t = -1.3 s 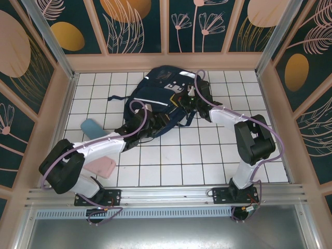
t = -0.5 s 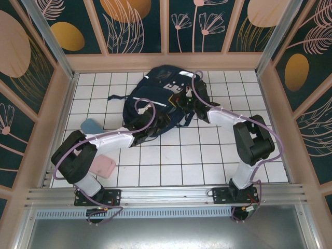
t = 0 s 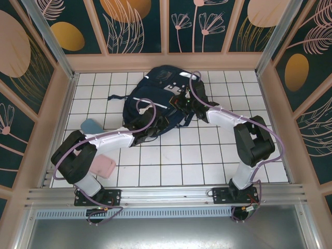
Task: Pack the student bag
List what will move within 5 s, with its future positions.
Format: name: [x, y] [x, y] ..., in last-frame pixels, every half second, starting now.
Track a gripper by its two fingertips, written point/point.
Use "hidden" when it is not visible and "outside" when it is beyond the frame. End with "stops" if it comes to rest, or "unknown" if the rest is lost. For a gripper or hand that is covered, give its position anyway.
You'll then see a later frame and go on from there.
navy backpack: [161, 101] [166, 102] [170, 102] [173, 102] [174, 102] [176, 103] [180, 104] stops
robot's left gripper: [165, 122]/[165, 121] [162, 124]/[162, 124] [160, 120]/[160, 120] [166, 118]/[166, 118] [166, 119]/[166, 119] [163, 119]/[163, 119] [151, 114]/[151, 114] [150, 113]/[151, 113] [151, 110]/[152, 110] stops
robot's right gripper: [171, 101]/[171, 101] [179, 101]/[179, 101] [192, 97]/[194, 99] [185, 102]/[189, 107] [183, 110]/[186, 115] [189, 113]/[189, 113] [217, 105]/[217, 105] [185, 99]/[194, 100] [170, 112]/[176, 106] [169, 114]/[172, 107] [171, 109]/[171, 109]

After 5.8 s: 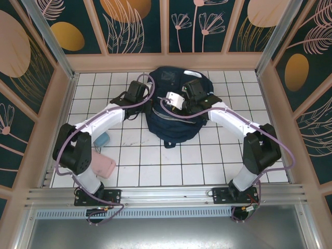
pink pencil case: [95, 162] [95, 162] [95, 162] [95, 162] [96, 162] [97, 161] [98, 161] [110, 153] [122, 148] stops
light blue pouch: [95, 133] [95, 133] [95, 133] [95, 133] [97, 132] [101, 129] [106, 126] [109, 122] [111, 120] stops
robot's left gripper: [148, 103]/[148, 103] [142, 96]/[151, 96] [106, 115]/[122, 108] [89, 140]/[104, 127] [94, 139]/[106, 129] [98, 136]/[113, 125] [95, 156]/[108, 142] [109, 146]/[122, 134] [120, 140]/[134, 130] [107, 156]/[120, 143] [113, 156]/[121, 146]
robot's right gripper: [174, 108]/[174, 108] [175, 107]/[175, 107] [171, 107]/[171, 106] [167, 106]/[167, 106] [166, 107]/[166, 107] [166, 107]/[167, 107] [166, 107]/[167, 107] [167, 107]/[167, 107] [165, 109]/[169, 106] [140, 121]/[147, 118] [132, 141]/[137, 139]

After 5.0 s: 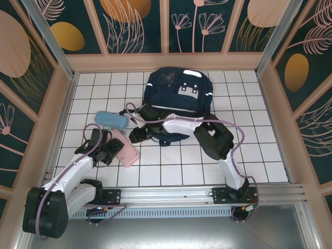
pink pencil case: [123, 148] [128, 145] [130, 142] [130, 141] [129, 140] [128, 139] [128, 132] [129, 125] [130, 123] [133, 121] [146, 115]
robot's left gripper: [113, 156]/[121, 146] [119, 151]/[125, 142] [120, 152]/[127, 143] [124, 149]/[130, 140] [127, 143]/[132, 135] [128, 143]/[130, 139] [126, 138]/[128, 134] [129, 126]/[132, 123] [129, 127]/[131, 123] [131, 126]/[134, 122] [146, 123]/[148, 120]
robot's right gripper: [131, 141]/[136, 139] [130, 141]/[135, 140] [134, 137]/[137, 136] [134, 137]/[138, 137] [134, 137]/[138, 137] [134, 137]/[139, 137] [149, 108]/[156, 107] [165, 115]/[173, 108] [167, 118]/[171, 112] [167, 109]/[168, 108] [167, 96]/[167, 96]

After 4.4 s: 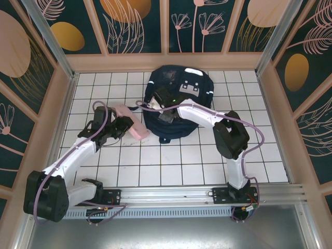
navy backpack: [177, 102] [177, 101] [177, 100] [177, 100] [177, 99] [177, 99] [177, 99] [177, 99] [180, 104] [182, 107] [182, 107]
pink pencil case: [130, 122] [143, 117] [156, 111] [169, 106] hidden hidden [181, 105] [181, 105] hidden hidden hidden
robot's left gripper: [130, 126]/[133, 122] [143, 123]/[146, 121] [157, 116]/[159, 113] [168, 107]/[170, 104] [173, 99]/[174, 95] [174, 99]/[177, 91] [169, 106]/[172, 96] [160, 112]/[162, 103] [140, 116]/[145, 108] [139, 109]/[152, 106] [146, 99]/[158, 98]
robot's right gripper: [168, 112]/[168, 112] [167, 97]/[168, 96] [167, 95]/[168, 95] [168, 93]/[168, 93] [170, 91]/[170, 91] [171, 90]/[171, 90] [173, 87]/[173, 87] [173, 90]/[173, 90] [178, 108]/[178, 108] [188, 110]/[198, 107] [205, 108]/[212, 112]

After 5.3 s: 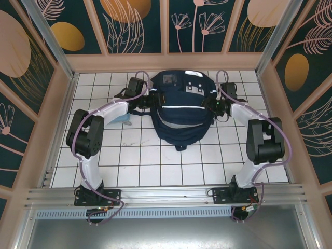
robot's left gripper: [154, 103]/[163, 101] [145, 99]/[157, 102] [144, 103]/[152, 112] [150, 102]/[154, 111] [154, 103]/[156, 108] [155, 105]/[156, 106] [154, 108]/[154, 109] [156, 116]/[157, 117] [165, 126]/[165, 126] [167, 127]/[171, 134] [144, 112]/[154, 113]
robot's right gripper: [204, 104]/[210, 108] [207, 92]/[214, 95] [207, 94]/[215, 98] [205, 94]/[213, 98] [204, 95]/[212, 98] [204, 104]/[212, 108] [196, 112]/[204, 116] [189, 115]/[196, 119] [188, 113]/[195, 117] [189, 110]/[196, 114] [170, 124]/[175, 126]

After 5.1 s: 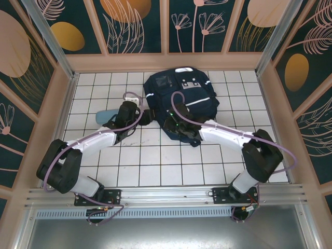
navy backpack: [182, 104] [182, 104] [182, 104] [182, 104] [182, 104] [182, 104] [182, 104] [181, 104] [176, 104] [172, 104] [172, 104]
robot's left gripper: [140, 112]/[151, 112] [137, 112]/[148, 109] [143, 114]/[152, 111] [153, 117]/[159, 113] [159, 116]/[163, 112] [163, 114]/[165, 112] [164, 112]/[165, 111] [163, 112]/[163, 112] [141, 108]/[146, 102] [150, 119]/[155, 113] [156, 119]/[158, 115]
robot's right gripper: [168, 125]/[173, 127] [168, 128]/[173, 130] [169, 127]/[171, 127] [170, 126]/[170, 126] [169, 124]/[169, 124] [169, 123]/[169, 124] [181, 124]/[181, 124] [204, 119]/[204, 119] [189, 120]/[189, 120] [180, 119]/[180, 119] [180, 120]/[180, 120]

